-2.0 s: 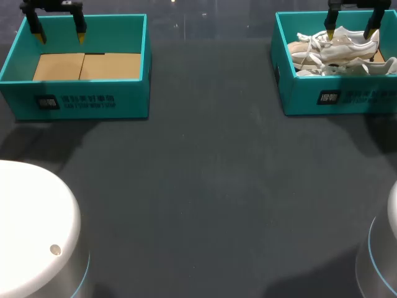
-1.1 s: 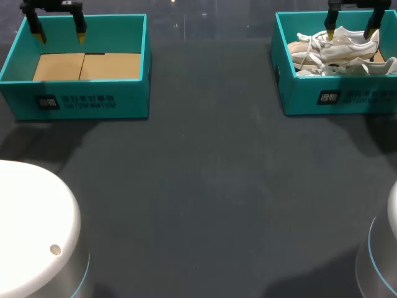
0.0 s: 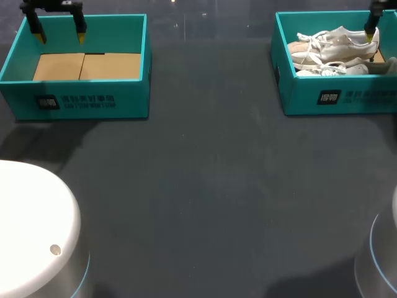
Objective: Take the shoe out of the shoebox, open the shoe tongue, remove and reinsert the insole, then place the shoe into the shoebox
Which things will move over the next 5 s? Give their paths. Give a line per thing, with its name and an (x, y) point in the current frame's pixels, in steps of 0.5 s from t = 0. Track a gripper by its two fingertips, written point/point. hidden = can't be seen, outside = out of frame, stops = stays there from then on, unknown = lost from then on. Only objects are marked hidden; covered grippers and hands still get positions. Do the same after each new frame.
white sneaker: (346, 78) (346, 78) (346, 78) (346, 78) (346, 78) (346, 78) (346, 77) (345, 74) (346, 67) (347, 55) (348, 42)
robot's right gripper: (368, 44)/outside (376, 51)/outside (380, 56)/outside (384, 64)/outside (383, 72)/outside (381, 78)/outside (380, 83)/(396, 84) (386, 82)/(392, 83) (392, 72)/(396, 72) (396, 62)/outside outside

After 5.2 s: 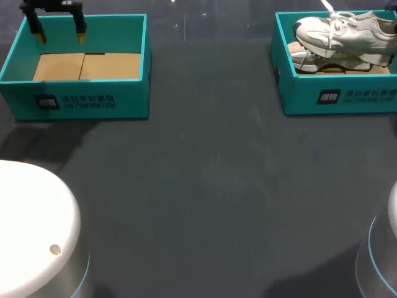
white sneaker: (348, 39) (343, 39) (337, 41) (329, 55) (318, 86) (293, 112) (283, 122) (262, 141) (243, 159) (231, 173) (223, 181)
robot's right gripper: outside outside outside (391, 55)/outside (379, 85)/(385, 85) (356, 112)/(363, 111) (354, 117)/(360, 117) (325, 143)/(331, 143) (312, 153)/(318, 153) (295, 170)/(300, 170) (283, 176)/(288, 176)

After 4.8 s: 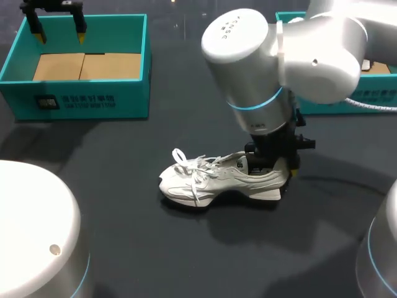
white sneaker: (224, 179) (221, 184) (220, 187) (216, 191) stops
robot's right gripper: (286, 174)/(292, 174) (282, 179)/(287, 179) (280, 184)/(285, 184) (275, 188)/(280, 188) (272, 191)/(281, 190) (258, 188)/(288, 186) (255, 178)/(291, 170) (272, 180)/(302, 161) (293, 184)/(314, 159) (307, 191)/(312, 160) (317, 204)/(312, 171)

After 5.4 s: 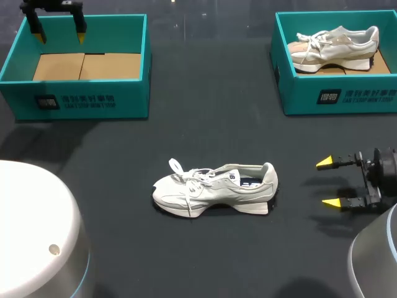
robot's right gripper: (321, 204)/(316, 171) (315, 203)/(313, 173) (316, 201)/(314, 171) (302, 202)/(302, 172) (291, 200)/(291, 173) (278, 200)/(279, 174) (269, 201)/(271, 175) (265, 202)/(266, 176) (263, 204)/(264, 178) (260, 205)/(259, 179) (254, 207)/(252, 181)

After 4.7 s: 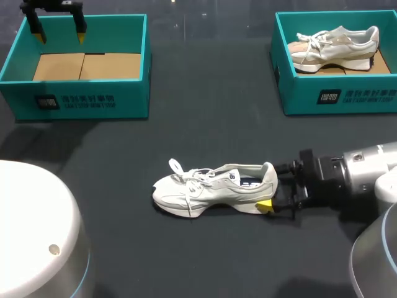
robot's left gripper: (47, 42)/(80, 42) (47, 42)/(80, 42) (47, 42)/(80, 42) (47, 42)/(80, 42) (47, 42)/(80, 42) (52, 44)/(86, 42) (73, 51)/(109, 49) (116, 70)/(154, 71) (136, 74)/(174, 77) (161, 92)/(198, 99) (180, 100)/(218, 108)
robot's right gripper: (257, 206)/(256, 180) (251, 207)/(250, 181) stops

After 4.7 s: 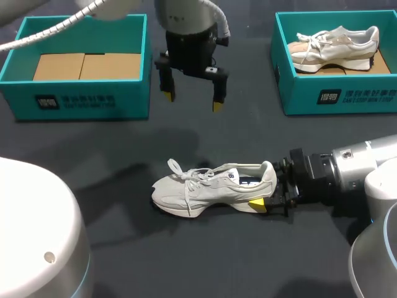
robot's left gripper: (174, 100)/(211, 107) (182, 102)/(220, 111) (205, 124)/(241, 136) (207, 137)/(243, 148) (206, 150)/(242, 161) (208, 163)/(243, 171) (208, 171)/(241, 180) (204, 174)/(235, 184) (206, 174)/(227, 182) (209, 173)/(221, 177) (211, 171)/(212, 171)

